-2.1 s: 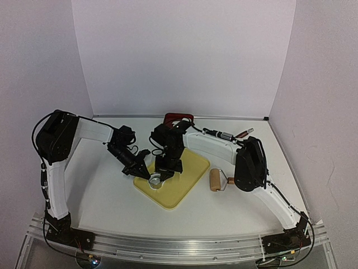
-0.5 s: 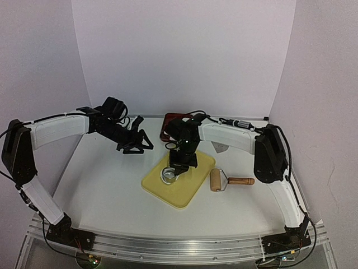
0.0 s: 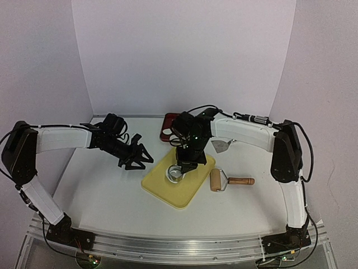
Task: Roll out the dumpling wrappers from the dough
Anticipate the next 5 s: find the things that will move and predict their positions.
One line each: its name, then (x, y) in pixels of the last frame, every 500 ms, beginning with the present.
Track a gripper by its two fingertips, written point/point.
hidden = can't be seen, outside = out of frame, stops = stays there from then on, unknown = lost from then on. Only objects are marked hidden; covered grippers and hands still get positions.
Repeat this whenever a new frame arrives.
metal ring cutter: (175, 173) (186, 182) (184, 181) (185, 184) (187, 185) (188, 185) (188, 184) (189, 182) (188, 180) stops
round dough wrapper: (175, 175) (185, 183) (184, 183) (184, 185) (186, 186) (187, 187) (188, 186) (188, 183) (187, 182) stops
dough scrap strip: (174, 174) (184, 182) (183, 182) (183, 184) (185, 186) (186, 186) (186, 185) (184, 181) (178, 178) (170, 175) (167, 170)
left gripper: (145, 169)/(153, 162) (162, 183)/(169, 178) (170, 186)/(176, 182) (175, 187)/(178, 184) (178, 187)/(180, 185) (179, 187)/(181, 185) (179, 185)/(181, 183) (176, 182)/(178, 180) (169, 181)/(170, 179) (160, 179)/(161, 178) (156, 172)/(159, 169)
right gripper: (181, 171)/(183, 173) (191, 179)/(193, 182) (189, 179)/(191, 182) (189, 182)/(192, 184) (191, 183)/(193, 185) (192, 183)/(195, 185) (194, 181)/(196, 183) (194, 179)/(196, 181) (193, 177)/(195, 180) stops

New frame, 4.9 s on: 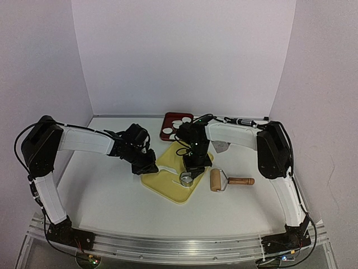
metal ring cutter: (186, 179) (184, 179) (182, 170) (181, 166) (180, 167) (181, 170) (182, 171) (183, 176) stops
round dough wrapper: (186, 182) (184, 181) (182, 172) (180, 168) (180, 169) (180, 173) (180, 178) stops
left gripper: (157, 172)/(158, 170) (152, 170)/(165, 163) (157, 177)/(169, 169) (165, 176)/(173, 169) (168, 175)/(173, 170) (170, 175)/(172, 173) (172, 176)/(173, 174) (172, 177)/(173, 175) stops
right gripper: (191, 177)/(194, 179) (189, 176)/(191, 178) (187, 169)/(189, 171) (186, 166)/(188, 168) (185, 166)/(188, 168) (186, 168)/(188, 171) (187, 170)/(190, 173) (187, 175)/(190, 177) stops

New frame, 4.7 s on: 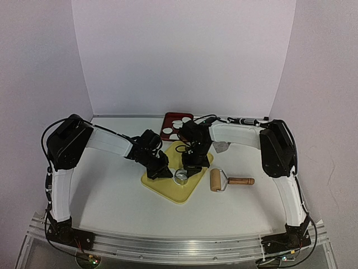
metal ring cutter: (181, 177) (181, 176) (180, 175) (176, 173) (177, 171) (177, 173) stops
dough scrap strip: (172, 174) (170, 173) (168, 172) (167, 171) stops
left gripper: (172, 178)/(173, 176) (168, 179)/(169, 177) (165, 179)/(166, 178) (166, 178)/(167, 177) (166, 179)/(167, 177) (166, 179)/(167, 177) (166, 179)/(167, 178) (165, 181)/(166, 179) (163, 183)/(164, 181) (158, 183)/(162, 180) (156, 180)/(165, 176)
right gripper: (186, 175)/(189, 177) (186, 174)/(189, 176) (185, 173)/(187, 175) (181, 171)/(184, 174) (182, 169)/(184, 171) (182, 171)/(184, 173) stops

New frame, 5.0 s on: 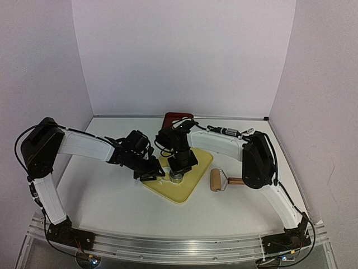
metal ring cutter: (176, 176) (177, 176) (177, 177) (178, 177) (179, 177) (180, 177) (179, 178) (179, 178) (179, 176) (182, 172) (192, 176)
round dough wrapper: (176, 178) (177, 179) (177, 179) (178, 179) (179, 179) (180, 179) (179, 179) (179, 179) (179, 177) (182, 173) (192, 177)
dough scrap strip: (165, 172) (166, 173) (167, 173) (169, 175) hidden hidden hidden (165, 173) (164, 173) (166, 174) (175, 178)
left gripper: (156, 179)/(165, 175) (161, 179)/(168, 176) (165, 180)/(171, 176) (171, 183)/(174, 179) (177, 188)/(179, 185) (178, 195)/(180, 192) (172, 194)/(174, 191) (160, 182)/(167, 179) (151, 176)/(167, 171) (147, 168)/(164, 161) (153, 172)/(168, 167)
right gripper: (180, 172)/(183, 174) (181, 172)/(184, 175) (182, 173)/(184, 175) (183, 173)/(186, 175) (184, 174)/(186, 176) (184, 174)/(187, 176) (184, 174)/(187, 177) (184, 174)/(187, 177) (184, 172)/(186, 175) (187, 169)/(189, 171) (197, 173)/(199, 175)

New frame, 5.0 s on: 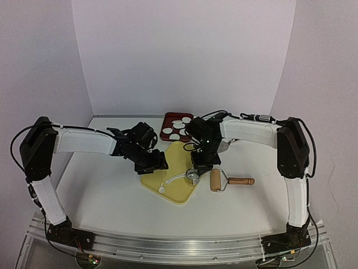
yellow cutting board: (177, 172) (177, 172) (177, 172) (177, 172) (177, 172) (177, 172) (177, 172) (175, 172) (170, 172) stops
metal ring cutter: (193, 177) (194, 178) (195, 178) (195, 178) (195, 178) (195, 178) (194, 178) (192, 175) (184, 161) (184, 157) (184, 157)
round dough wrapper: (193, 178) (194, 179) (195, 179) (195, 179) (195, 179) (195, 179) (194, 179) (192, 176) (184, 162) (184, 159) (184, 165)
dough scrap strip: (176, 178) (176, 178) (176, 179) (177, 179) (177, 179) (177, 179) (173, 178) (166, 177) (158, 176) stops
left gripper: (153, 173)/(168, 168) (165, 173)/(178, 171) (179, 179)/(184, 178) (178, 181)/(181, 180) (177, 182)/(180, 181) (177, 183)/(180, 183) (172, 181)/(177, 181) (163, 176)/(169, 176) (157, 162)/(163, 163) (167, 156)/(180, 153) (169, 159)/(185, 157)
right gripper: (198, 174)/(200, 176) (199, 175)/(201, 177) (200, 175)/(202, 177) (200, 175)/(202, 177) (200, 175)/(202, 177) (200, 175)/(202, 177) (199, 175)/(202, 177) (197, 172)/(199, 174) (189, 159)/(192, 161) (189, 155)/(191, 157) (189, 154)/(191, 156)

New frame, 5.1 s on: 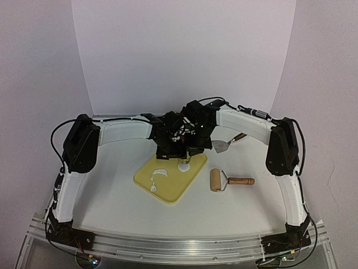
metal ring cutter: (184, 157) (196, 154) (236, 156) (246, 166) (248, 169) stops
metal spatula with wooden handle: (230, 142) (230, 142) (230, 142) (230, 142) (230, 142) (230, 142) (230, 142) (231, 140) (214, 138) (208, 144) (208, 151)
left gripper: (169, 159)/(185, 158) (170, 132)/(184, 128) (125, 143)/(145, 136) (124, 147)/(144, 139) (129, 148)/(147, 139) (136, 143)/(153, 133) (137, 141)/(153, 130) (133, 151)/(150, 142) (132, 160)/(146, 155) (140, 160)/(151, 158) (152, 158)/(159, 158)
right gripper: (189, 154)/(191, 156) (201, 151)/(203, 154) (241, 154)/(243, 156) (250, 162)/(257, 165) (254, 145)/(264, 152) (249, 127)/(258, 137) (244, 130)/(248, 135) (245, 126)/(247, 131) (228, 121)/(232, 126) (222, 125)/(227, 130) (222, 132)/(226, 137)

